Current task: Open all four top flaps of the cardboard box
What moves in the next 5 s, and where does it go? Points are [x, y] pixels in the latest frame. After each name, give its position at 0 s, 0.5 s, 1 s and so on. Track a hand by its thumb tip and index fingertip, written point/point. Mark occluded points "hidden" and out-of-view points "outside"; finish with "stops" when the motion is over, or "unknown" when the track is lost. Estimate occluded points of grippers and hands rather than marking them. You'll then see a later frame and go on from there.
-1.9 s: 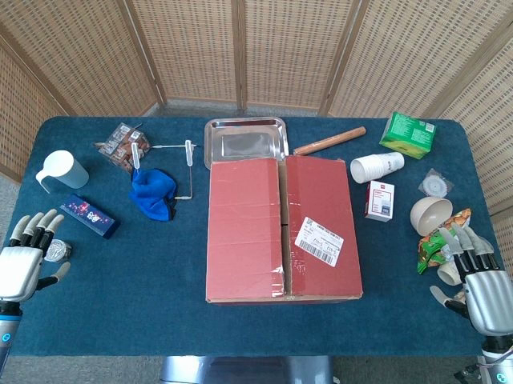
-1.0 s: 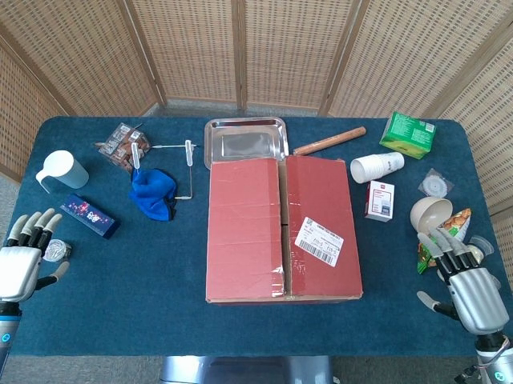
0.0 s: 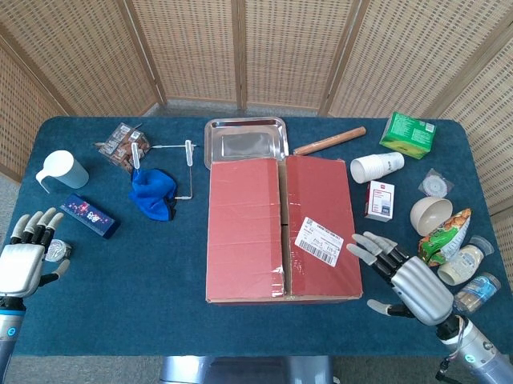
red cardboard box: [283, 230] [283, 230] [283, 230] [283, 230] [283, 230] [283, 230] [283, 228] [283, 228] [287, 227] [296, 224] [306, 223]
left robot hand: [67, 260]/[62, 214] [67, 259]/[61, 213] [67, 260]/[62, 214] [67, 260]/[62, 214] [67, 260]/[61, 214] [67, 261]/[62, 214] [69, 261]/[63, 215] [70, 263]/[65, 216] [71, 263]/[66, 217] [73, 264]/[68, 217] [74, 265]/[71, 219]
right robot hand: [369, 302]/[348, 246] [341, 308]/[305, 260] [324, 302]/[283, 257] [310, 303]/[271, 259] [299, 299]/[264, 260] [302, 295]/[266, 259] [318, 291]/[279, 250] [335, 285]/[294, 240] [353, 278]/[311, 230] [370, 273]/[330, 224] [389, 269]/[353, 220]

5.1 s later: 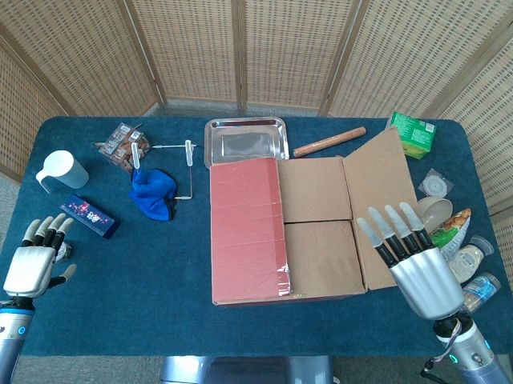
red cardboard box: [309, 223] [295, 230] [300, 230] stops
right robot hand: [393, 269]/[358, 219] [398, 260]/[366, 213] [399, 245]/[379, 206] [374, 264]/[344, 221] [337, 271]/[301, 229] [310, 271]/[273, 232] [294, 278]/[256, 235] [280, 287]/[241, 240] [267, 283]/[227, 232] [249, 276]/[211, 218] [229, 270]/[196, 209]

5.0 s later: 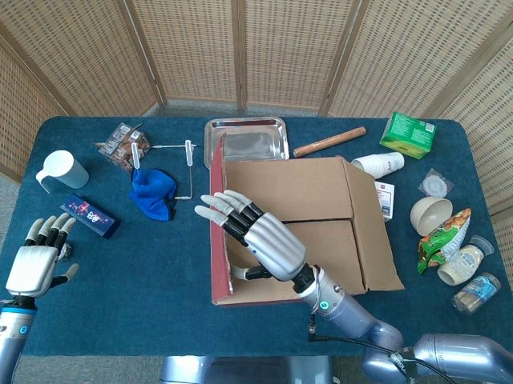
red cardboard box: [300, 229] [297, 229] [295, 229] [294, 229] [290, 228] [287, 228] [284, 228] [280, 228] [272, 230] [262, 234] [265, 234]
right robot hand: [229, 270]/[196, 209] [212, 275]/[186, 203] [210, 262]/[186, 205] [210, 264]/[185, 206] [204, 286]/[177, 207] [201, 288]/[173, 207] [196, 301]/[165, 222] [198, 301]/[170, 234] [204, 295]/[182, 250] [212, 290]/[185, 227] [247, 261]/[219, 195]

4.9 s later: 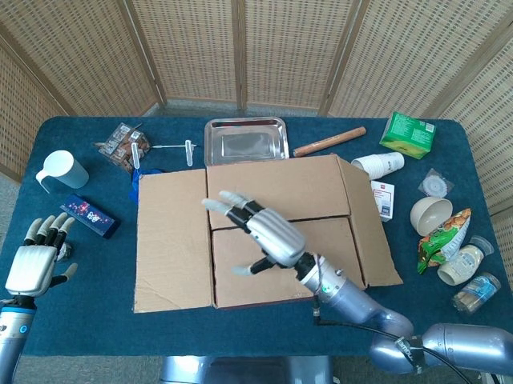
red cardboard box: [265, 234] [265, 234] [265, 234] [265, 234] [265, 233] [270, 233] [272, 233] [272, 233] [279, 232] stops
left robot hand: [76, 264]/[73, 218] [76, 260]/[71, 213] [84, 247]/[78, 200] [112, 229]/[114, 179] [145, 219]/[153, 171] [166, 225]/[178, 180] [177, 226]/[191, 182] [183, 224]/[199, 180] [199, 222]/[216, 179] [216, 227]/[236, 185] [228, 237]/[252, 196]
right robot hand: [233, 270]/[203, 202] [303, 231]/[283, 169] [361, 221]/[352, 163] [388, 227]/[384, 168] [414, 235]/[419, 175] [435, 248]/[451, 189] [453, 255]/[470, 196] [449, 261]/[460, 203] [441, 268]/[449, 210] [438, 270]/[446, 212] [437, 270]/[445, 212]

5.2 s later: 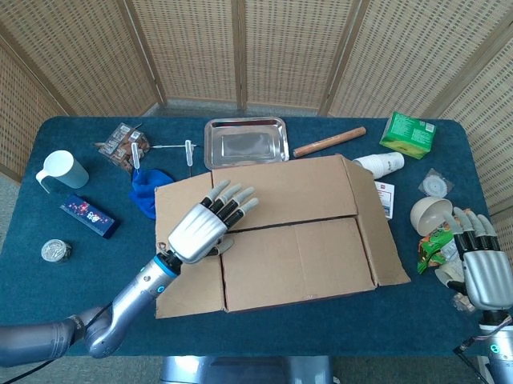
red cardboard box: [278, 235] [277, 234] [276, 231] [276, 230] [277, 219] [277, 213] [277, 219] stops
left robot hand: [232, 241]/[257, 200] [236, 227]/[263, 184] [233, 209]/[261, 158] [240, 166]/[266, 118] [244, 144]/[271, 90] [234, 137]/[256, 84] [237, 149]/[260, 100] [240, 186]/[266, 141] [240, 215]/[265, 172] [254, 219]/[276, 178] [257, 217]/[280, 176]

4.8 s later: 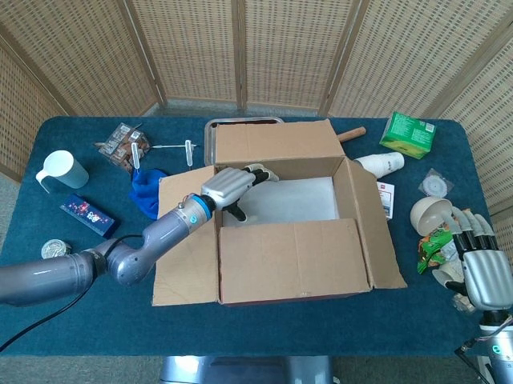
red cardboard box: [277, 219] [277, 219] [277, 219] [277, 219] [277, 219] [277, 219] [277, 219] [277, 219] [277, 219] [277, 219] [281, 234]
left robot hand: [256, 218]/[278, 179] [259, 216]/[284, 171] [258, 215]/[286, 169] [257, 222]/[289, 175] [261, 227]/[292, 177] [269, 233]/[300, 178] [271, 243]/[306, 192] [273, 252]/[309, 198] [278, 262]/[313, 205] [290, 291]/[326, 238] [292, 314]/[331, 264]
right robot hand: [434, 271]/[442, 212] [432, 272]/[441, 213] [431, 273]/[440, 214] [430, 273]/[439, 214] [428, 274]/[435, 214] stops

